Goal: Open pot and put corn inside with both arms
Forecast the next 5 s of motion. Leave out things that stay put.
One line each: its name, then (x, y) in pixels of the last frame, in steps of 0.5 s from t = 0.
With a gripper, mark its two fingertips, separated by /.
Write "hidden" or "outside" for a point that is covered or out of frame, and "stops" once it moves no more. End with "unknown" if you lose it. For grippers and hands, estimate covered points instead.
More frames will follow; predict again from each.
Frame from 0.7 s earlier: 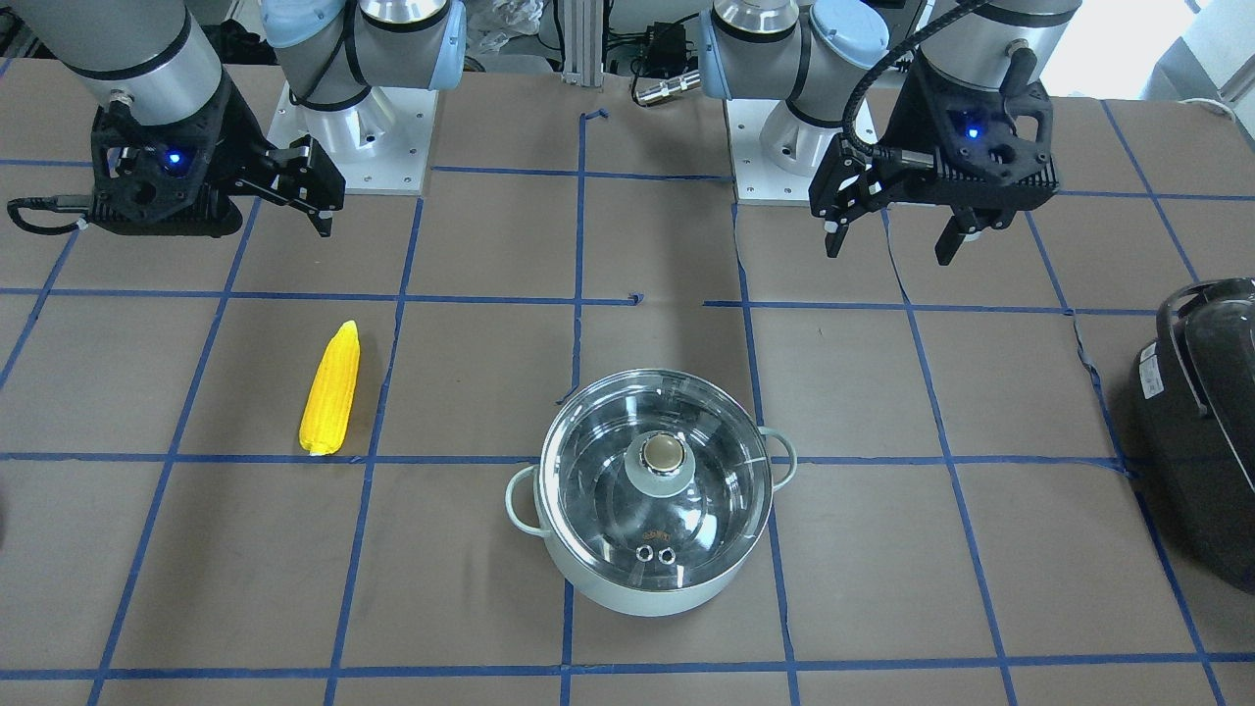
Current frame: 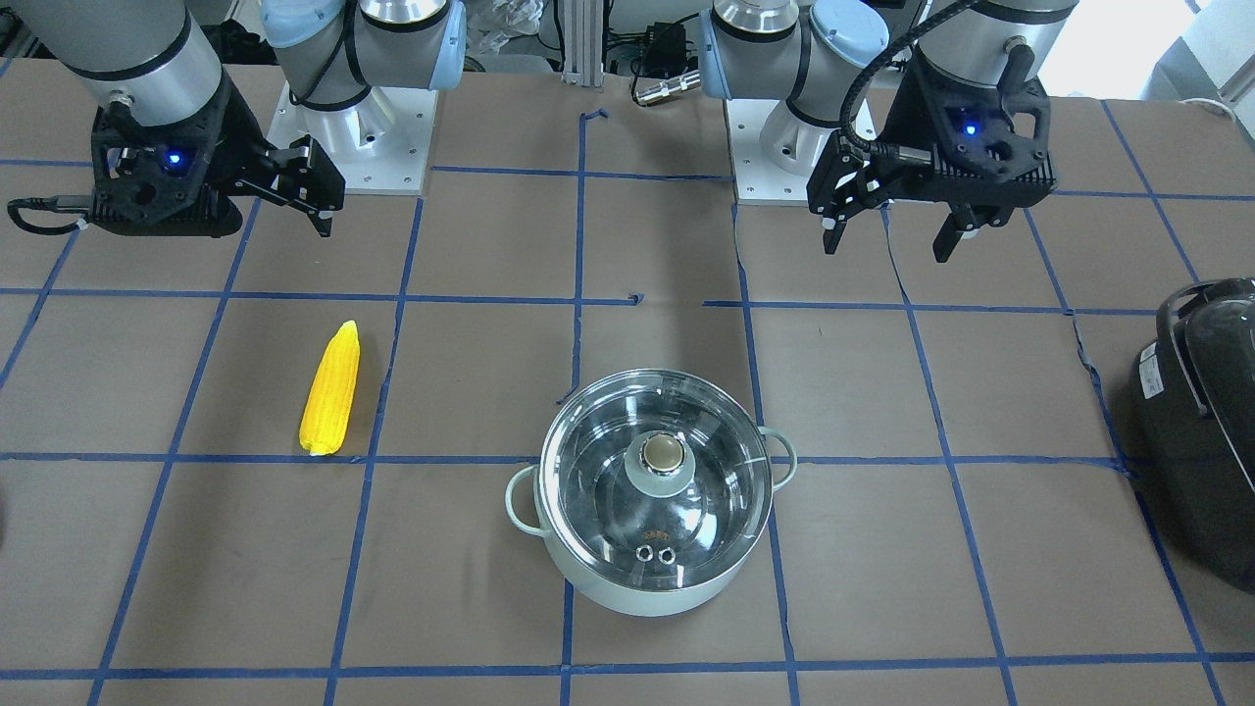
glass pot lid: (655, 475) (655, 475) (655, 475) (655, 475) (655, 475) (655, 475) (655, 475) (655, 475) (655, 475) (686, 450) (785, 444)
robot's left gripper: (932, 255)/(831, 248) (931, 245)/(831, 237) (932, 240)/(832, 233) (912, 273)/(808, 264) (785, 375)/(685, 368) (717, 439)/(625, 436) (706, 457)/(619, 456) (699, 462)/(620, 461) (681, 465)/(636, 464) (705, 435)/(656, 433) (891, 430)/(843, 429)
robot's right gripper: (325, 230)/(225, 230) (327, 230)/(228, 230) (328, 230)/(228, 230) (328, 230)/(228, 231) (328, 231)/(229, 231) (329, 231)/(229, 231) (328, 248)/(229, 251) (348, 296)/(255, 303) (372, 338)/(293, 342) (374, 359)/(301, 360) (372, 382)/(301, 383)

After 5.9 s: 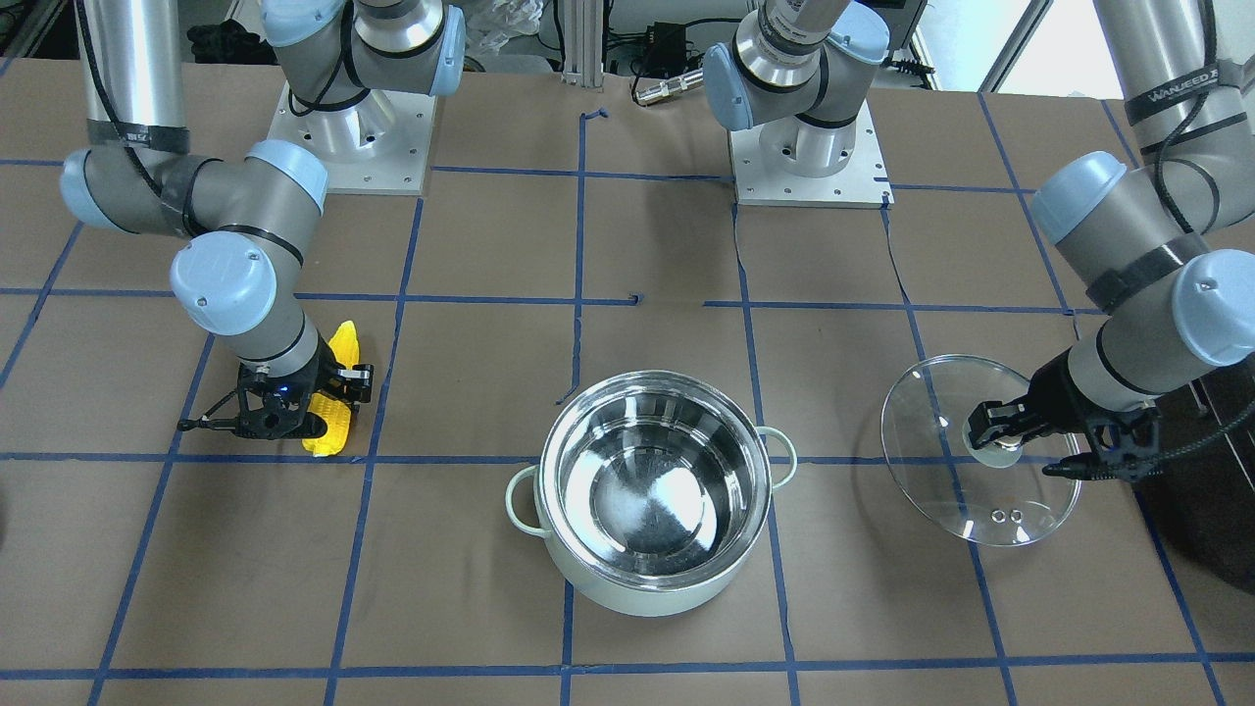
yellow corn cob: (331, 390) (329, 406) (376, 422) (525, 441) (604, 460) (646, 480) (648, 493) stops
glass pot lid: (979, 449) (967, 444) (958, 441) (954, 440) stops
robot's left gripper: (1009, 439)/(973, 442) (997, 435)/(961, 438) (983, 430)/(948, 432) (982, 430)/(948, 432) (982, 430)/(948, 432) (992, 429)/(940, 433) (997, 414)/(928, 417) (993, 358)/(914, 359) (954, 267)/(862, 266) (876, 215)/(778, 206) (870, 199)/(772, 189)
robot's right gripper: (358, 406)/(310, 406) (340, 423)/(305, 423) (402, 426)/(362, 423) (550, 440)/(514, 436) (637, 479)/(604, 474) (658, 497)/(626, 493) (671, 478)/(635, 475) (697, 467)/(616, 460) (624, 435)/(532, 433) (403, 381)/(303, 369) (300, 312)/(198, 299)

